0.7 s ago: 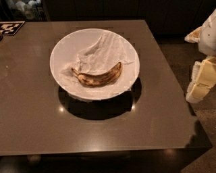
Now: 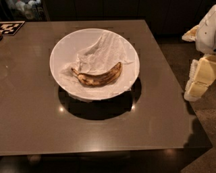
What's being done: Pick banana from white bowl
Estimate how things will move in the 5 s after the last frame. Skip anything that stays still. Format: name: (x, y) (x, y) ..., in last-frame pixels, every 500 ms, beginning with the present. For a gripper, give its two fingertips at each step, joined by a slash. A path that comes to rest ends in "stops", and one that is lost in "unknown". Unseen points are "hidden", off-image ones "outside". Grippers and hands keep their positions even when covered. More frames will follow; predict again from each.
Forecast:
robot gripper: (190, 99)/(183, 38) (180, 93)/(169, 38) (173, 91)/(162, 38) (164, 90)/(153, 40) (143, 89)/(130, 43) (139, 88)/(125, 44) (132, 86)/(119, 46) (124, 83)/(113, 49) (115, 80)/(107, 52) (112, 80)/(105, 58) (109, 82)/(104, 62)

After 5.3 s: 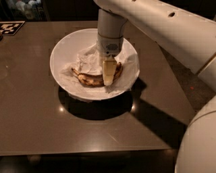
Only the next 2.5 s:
overripe banana: (99, 76) (99, 77) (100, 77) (101, 76) (102, 73) (104, 70)
robot gripper: (108, 84)/(103, 65) (108, 87)/(103, 68) (107, 86)/(104, 72) (107, 83)/(105, 73) (110, 81)/(107, 70) (113, 80)/(110, 68)

